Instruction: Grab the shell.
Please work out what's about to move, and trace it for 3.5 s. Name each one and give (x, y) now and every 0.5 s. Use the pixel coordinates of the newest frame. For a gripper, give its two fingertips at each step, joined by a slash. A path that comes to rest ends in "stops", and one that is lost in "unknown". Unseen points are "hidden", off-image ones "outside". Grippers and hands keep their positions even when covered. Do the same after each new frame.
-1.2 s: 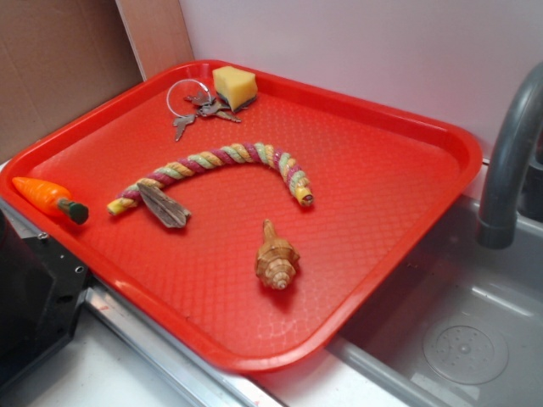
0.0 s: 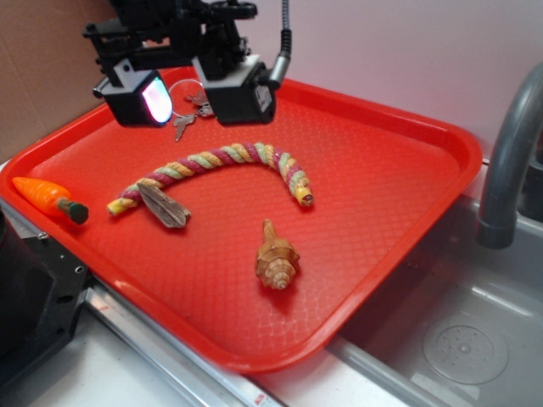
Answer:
brown spiral seashell: (277, 259) (277, 259) (277, 259) (277, 260) (265, 215) hidden hidden hidden
robot's right gripper: (177, 130)/(256, 125) (225, 183)/(305, 181) (240, 255)/(321, 261) (261, 279)/(337, 294) (263, 252)/(316, 272) (188, 55)/(224, 81) (133, 47)/(169, 63) (152, 61)/(183, 75)

